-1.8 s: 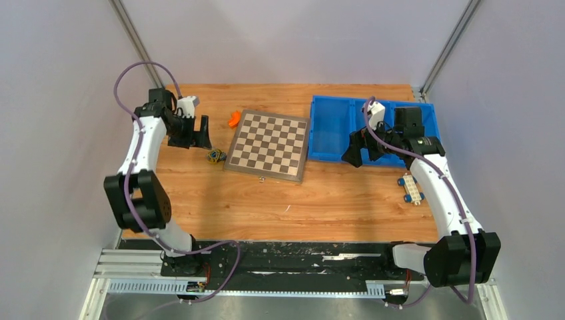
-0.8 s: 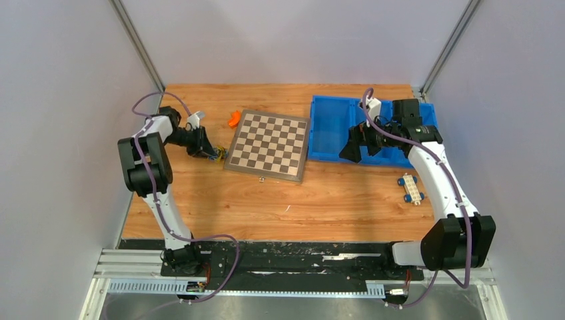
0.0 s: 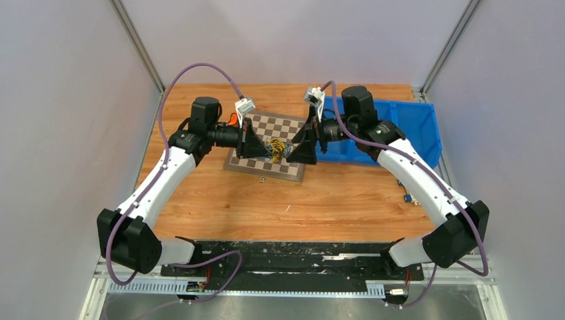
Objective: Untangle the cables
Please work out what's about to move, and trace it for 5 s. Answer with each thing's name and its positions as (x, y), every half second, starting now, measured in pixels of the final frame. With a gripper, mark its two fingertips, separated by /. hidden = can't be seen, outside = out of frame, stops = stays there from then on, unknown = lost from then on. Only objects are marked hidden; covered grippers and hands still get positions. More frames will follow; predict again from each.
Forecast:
blue cable: (274, 152) (283, 155) (308, 161) (312, 174) (304, 180) (279, 181) (233, 186) (186, 192) (182, 192) (208, 200) (215, 202)
blue cable: (278, 150) (292, 151) (312, 151) (314, 159) (309, 163) (319, 164) (341, 169) (363, 174) (361, 177) (327, 174) (316, 170)
yellow cable: (277, 149) (292, 150) (312, 151) (314, 159) (309, 163) (320, 167) (346, 178) (371, 189) (372, 193) (335, 191) (323, 186)
yellow cable: (276, 151) (287, 152) (291, 156) (298, 172) (302, 178) (294, 178) (275, 180) (257, 183) (259, 189) (262, 198) (263, 200)
yellow cable: (277, 149) (292, 150) (311, 151) (313, 159) (307, 165) (313, 167) (327, 173) (341, 178) (338, 185) (307, 190) (298, 187)
long black cable: (277, 150) (292, 151) (312, 151) (314, 159) (309, 163) (316, 165) (333, 171) (350, 176) (350, 184) (318, 188) (307, 186)
short black cable: (277, 150) (292, 151) (312, 151) (314, 159) (309, 163) (316, 165) (331, 171) (347, 177) (344, 188) (315, 196) (305, 193)
robot's left gripper: (273, 155)/(273, 155) (279, 157)/(280, 157) (256, 161)/(256, 161) (262, 161)/(266, 173) (297, 164)/(299, 171) (265, 155)/(265, 155) (205, 167)/(205, 167) (176, 177)/(176, 177) (168, 180)/(168, 180) (220, 159)/(230, 177) (289, 165)/(294, 182)
robot's right gripper: (287, 158)/(293, 141) (293, 159)/(293, 158) (326, 154)/(326, 153) (325, 162)/(325, 161) (314, 170)/(314, 169) (332, 164)/(332, 163) (355, 168)/(356, 168) (379, 173)/(379, 173) (381, 177)/(382, 177) (338, 171)/(338, 170) (321, 164)/(322, 163)

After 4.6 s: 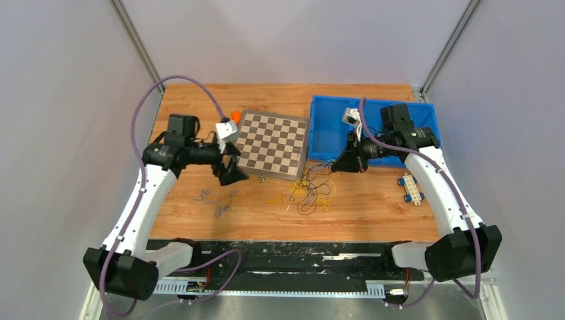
blue cable: (319, 173) (315, 169) (315, 167) (317, 167) (326, 169) (355, 182) (376, 192) (369, 185) (326, 209) (313, 219) (313, 219)
yellow cable: (326, 190) (322, 185) (322, 183) (324, 184) (320, 181) (325, 173) (360, 176) (375, 191) (350, 201) (342, 202) (343, 202)
yellow cable: (263, 200) (263, 200) (264, 200) (264, 200) (262, 195) (250, 183) (235, 179) (219, 183) (218, 195) stops
yellow cable: (300, 190) (297, 187) (296, 186) (296, 187) (286, 181) (249, 160) (215, 155) (207, 172) (217, 191) (219, 194) (219, 194)
long black cable: (310, 189) (307, 185) (306, 184) (307, 183) (298, 176) (265, 156) (225, 151) (211, 165) (222, 188) (223, 194) (222, 194)
short black cable: (308, 197) (305, 193) (304, 190) (305, 190) (300, 181) (279, 162) (242, 159) (217, 168) (227, 193) (230, 202) (230, 202)
robot's left gripper: (241, 155)/(248, 176) (292, 169)/(295, 177) (271, 161)/(271, 161) (299, 168)/(306, 184) (283, 161)/(283, 161) (240, 146)/(240, 146) (195, 136)/(195, 136) (197, 160)/(197, 160) (218, 163)/(228, 181) (249, 179)/(253, 201) (245, 171)/(253, 192)
robot's right gripper: (332, 168)/(332, 167) (322, 163)/(322, 162) (341, 162)/(341, 162) (331, 163)/(331, 162) (339, 172)/(339, 171) (364, 183)/(364, 182) (388, 191)/(389, 191) (388, 181)/(389, 181) (354, 190)/(360, 177) (343, 199)/(353, 184) (339, 218)/(350, 199)

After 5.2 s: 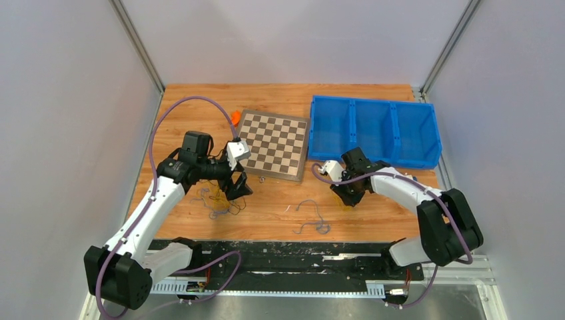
blue cable: (313, 219) (313, 219) (313, 219) (313, 219) (313, 219) (313, 219) (313, 215) (322, 184) (375, 136) (371, 157) (370, 176)
yellow cable: (343, 202) (376, 160) (412, 124) (421, 126) (411, 142) (411, 143) (411, 143) (411, 143) (411, 143) (411, 143) hidden
robot's left gripper: (244, 171)/(253, 192) (244, 168)/(253, 187) (243, 162)/(254, 181) (241, 162)/(252, 181) (240, 161)/(254, 177) (221, 153)/(240, 159) (211, 156)/(233, 160) (212, 157)/(233, 161) (211, 153)/(233, 158) (206, 172)/(225, 179) (189, 170)/(204, 171)
robot's right gripper: (345, 203)/(347, 201) (380, 145)/(380, 145) (435, 103)/(436, 103) (434, 103)/(435, 103) (386, 147)/(404, 134) (332, 224)/(335, 199) (321, 232)/(321, 216) (323, 171)/(323, 171) (377, 114)/(378, 113) (361, 130)/(377, 120) (331, 155)/(342, 143)

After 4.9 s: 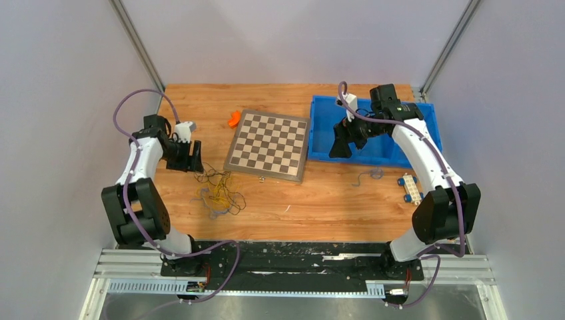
blue cable: (370, 176) (370, 176) (370, 176) (371, 172) (380, 140) (369, 140) (369, 140) hidden hidden (369, 140) (369, 140)
yellow cable: (219, 199) (219, 199) (219, 199) (219, 199) (219, 199) (219, 199) (220, 196) (229, 176) (245, 182) (259, 191) (264, 198)
yellow cable: (219, 194) (219, 194) (219, 194) (219, 194) (219, 194) (219, 194) (220, 189) (229, 149) (252, 162) (274, 180) (305, 199)
long black cable: (219, 188) (219, 188) (219, 188) (219, 188) (219, 188) (219, 188) (221, 180) (232, 131) (242, 127) (249, 126) (237, 117)
short black cable: (230, 202) (230, 202) (230, 202) (230, 202) (230, 202) (230, 202) (231, 195) (238, 146) (262, 157) (285, 174) (316, 191)
robot's left gripper: (189, 170)/(204, 171) (190, 168)/(206, 170) (191, 165)/(207, 167) (189, 163)/(206, 165) (190, 162)/(207, 164) (190, 168)/(206, 170) (204, 171)/(204, 171) (225, 117)/(225, 117) (238, 106)/(238, 106) (219, 90)/(219, 90) (177, 73)/(177, 73)
robot's right gripper: (331, 155)/(341, 143) (362, 179)/(373, 168) (372, 176)/(384, 167) (374, 178)/(374, 178) (378, 124)/(380, 123) (370, 134)/(384, 126) (347, 132)/(363, 120) (277, 143)/(284, 118) (240, 142)/(243, 132) (264, 161)/(264, 160) (302, 180)/(303, 180)

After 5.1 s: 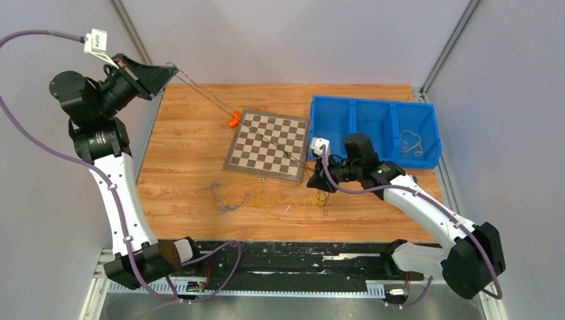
yellow cable: (309, 202) (321, 209) (327, 213) (332, 215) (334, 217) (324, 219) stops
long black cable: (235, 116) (221, 90) (196, 75) (167, 61) (144, 71) (154, 57) (240, 103) (260, 123) (247, 111) (237, 100) (244, 107)
short black cable: (320, 194) (332, 201) (334, 203) stops
robot's left gripper: (175, 67)/(175, 67) (149, 23)/(149, 23) outside outside outside outside (201, 42)/(201, 42) (237, 44)/(237, 44) (213, 20)/(213, 20) (204, 19)/(204, 19) (200, 26)/(200, 26)
robot's right gripper: (307, 185)/(307, 184) (327, 197)/(328, 195) (337, 205)/(338, 203) (346, 210)/(347, 207) (350, 215)/(352, 210) (333, 180)/(342, 160) (293, 150)/(299, 122) (244, 170)/(245, 139) (259, 171)/(260, 164) (258, 178)/(263, 159) (262, 168)/(262, 167)

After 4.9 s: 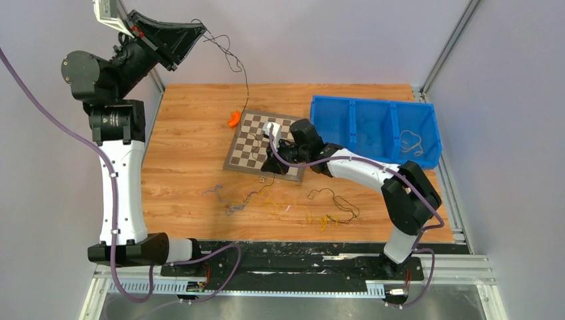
long black cable: (242, 103) (262, 125) (329, 105) (347, 113) (340, 119) (332, 125) (328, 128) stops
robot's left gripper: (202, 24)/(202, 24) (252, 104)/(252, 104) (324, 97)/(324, 97) (350, 97)/(350, 97) (336, 98)/(336, 98) (309, 109)/(320, 115) (294, 106)/(307, 113) (274, 106)/(287, 113) (246, 147)/(257, 164) (240, 178)/(249, 197) (236, 179)/(245, 199)
robot's right gripper: (261, 169)/(262, 168) (277, 131)/(277, 130) (333, 107)/(333, 106) (351, 99)/(352, 99) (341, 104)/(341, 104) (338, 108)/(339, 107) (333, 117)/(347, 112) (337, 123)/(351, 116) (331, 162)/(340, 147) (347, 211)/(355, 195) (350, 215)/(352, 212)

